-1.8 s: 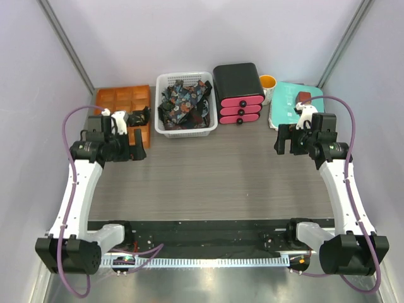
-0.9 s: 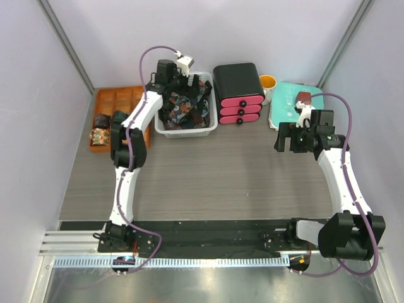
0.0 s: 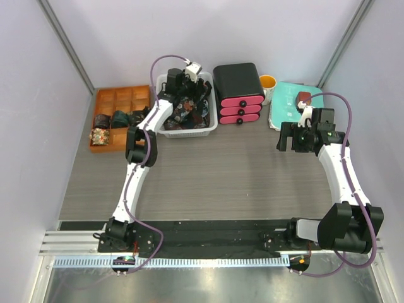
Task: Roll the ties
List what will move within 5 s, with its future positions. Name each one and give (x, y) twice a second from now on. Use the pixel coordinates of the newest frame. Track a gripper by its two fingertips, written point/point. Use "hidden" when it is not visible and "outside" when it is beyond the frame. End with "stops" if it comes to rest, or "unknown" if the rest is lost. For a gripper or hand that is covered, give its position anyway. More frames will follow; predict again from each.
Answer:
navy floral tie: (186, 105) (186, 98) (187, 88) (189, 79) (183, 75) (167, 76) (161, 102) (211, 179) (240, 196) stops
robot's left gripper: (197, 85)/(205, 90) (199, 77)/(199, 77) (183, 22)/(183, 22) (189, 49)/(189, 49) (185, 47)/(185, 47) (156, 31)/(156, 31) (157, 60)/(157, 60) (245, 149)/(248, 160) (170, 154)/(172, 176) (165, 174)/(157, 194) (163, 183)/(159, 190)
robot's right gripper: (278, 147)/(300, 148) (277, 145)/(299, 146) (274, 129)/(295, 127) (272, 123)/(292, 120) (274, 117)/(294, 114) (273, 117)/(293, 114) (272, 118)/(292, 116) (291, 125)/(314, 125) (276, 166)/(288, 153) (275, 200)/(278, 183) (276, 199)/(276, 194)

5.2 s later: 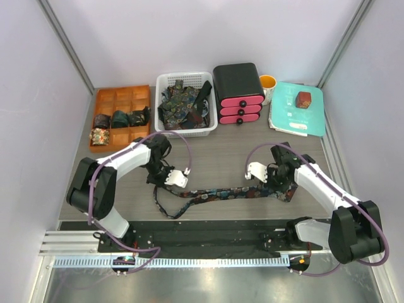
navy floral tie: (237, 193) (229, 159) (230, 173) (232, 176) (233, 178) (232, 179) (235, 178) (236, 178) stops
robot's left gripper: (161, 186)/(161, 187) (151, 149)/(151, 149) (143, 175)/(146, 191) (151, 164)/(156, 184) (155, 176)/(157, 186) (148, 177)/(151, 191) (182, 168)/(184, 188) (194, 172)/(196, 186) (195, 178)/(196, 184) (197, 177)/(197, 180) (194, 175)/(194, 178)
robot's right gripper: (275, 189)/(275, 189) (280, 154)/(280, 153) (278, 190)/(284, 170) (277, 188)/(282, 172) (291, 193)/(293, 186) (289, 188)/(296, 170) (266, 167)/(273, 157) (248, 162)/(255, 158) (232, 163)/(238, 160) (214, 163)/(219, 161) (213, 166)/(217, 164)

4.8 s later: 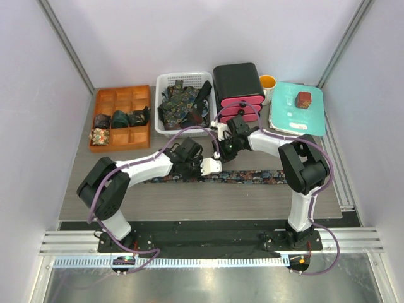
navy floral tie: (238, 177) (238, 177) (238, 177) (238, 177) (238, 177) (238, 177) (239, 177) (240, 177) (241, 177) (242, 177) (246, 177)
robot's left gripper: (196, 175)/(196, 176) (186, 159)/(191, 179) (134, 162)/(146, 180) (126, 171)/(130, 188) (130, 172)/(131, 188) (135, 176)/(135, 184) (146, 173)/(146, 178) (164, 169)/(164, 172) (165, 171)/(164, 174) (166, 176)/(165, 179) (171, 177)/(170, 181)
robot's right gripper: (214, 165)/(217, 163) (214, 161)/(217, 159) (206, 164)/(211, 153) (188, 169)/(190, 163) (184, 171)/(186, 165) (188, 181)/(189, 176) (186, 182)/(189, 175) (179, 164)/(186, 161) (173, 159)/(185, 160) (186, 164)/(195, 169) (204, 172)/(212, 174)

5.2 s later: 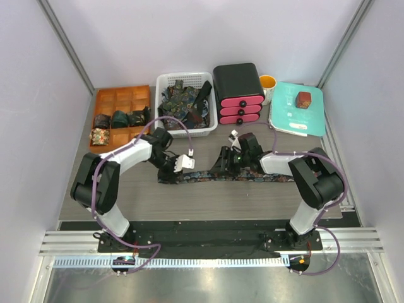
navy floral tie: (250, 175) (263, 172) (262, 171) stops
robot's left gripper: (176, 180)/(175, 183) (190, 174)/(190, 177) (185, 173)/(185, 176) (182, 172)/(182, 175) (181, 171)/(182, 174) (181, 171)/(181, 174) (181, 170)/(181, 174) (167, 164)/(168, 175) (168, 166)/(168, 174) (169, 170)/(169, 175) (181, 171)/(181, 175)
robot's right gripper: (211, 171)/(218, 174) (227, 169)/(234, 171) (202, 170)/(206, 172) (188, 165)/(192, 167) (186, 169)/(190, 171) (183, 169)/(186, 171) stops

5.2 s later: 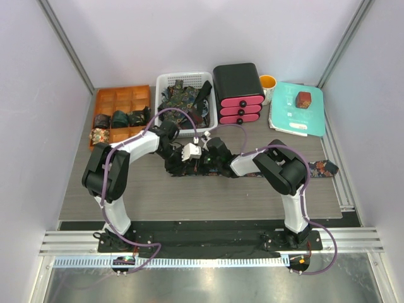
robot's left gripper: (181, 171)/(181, 175) (181, 171)/(181, 175) (181, 171)/(181, 175) (181, 171)/(181, 175) (180, 169)/(181, 176) (174, 165)/(175, 175) (173, 167)/(173, 172) (173, 168)/(172, 173) (172, 162)/(171, 174) (178, 164)/(178, 172) (177, 168)/(177, 172)
robot's right gripper: (184, 171)/(185, 171) (188, 166)/(190, 167) (186, 171)/(189, 172) (183, 168)/(186, 170) (186, 170)/(186, 170) (188, 170)/(188, 170) (184, 166)/(184, 166) (183, 164)/(183, 164) (186, 168)/(186, 168) (186, 168)/(186, 168) (190, 157)/(192, 157)

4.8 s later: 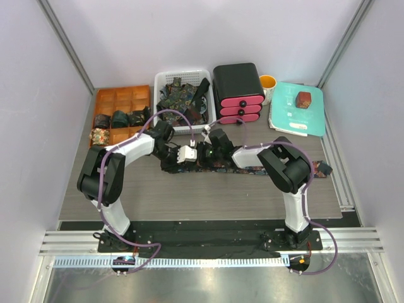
robot's left gripper: (177, 168)/(177, 172) (177, 168)/(177, 171) (178, 168)/(178, 171) (178, 169)/(178, 172) (177, 170)/(177, 173) (177, 170)/(177, 173) (168, 163)/(168, 174) (172, 163)/(172, 176) (176, 166)/(175, 177) (176, 169)/(175, 173) (176, 165)/(176, 177)
robot's right gripper: (186, 166)/(187, 166) (192, 155)/(194, 156) (194, 162)/(194, 163) (192, 163)/(194, 163) (186, 161)/(189, 162) (185, 168)/(187, 169) (189, 170)/(189, 170) (189, 170)/(189, 170) (188, 170)/(189, 170) stops

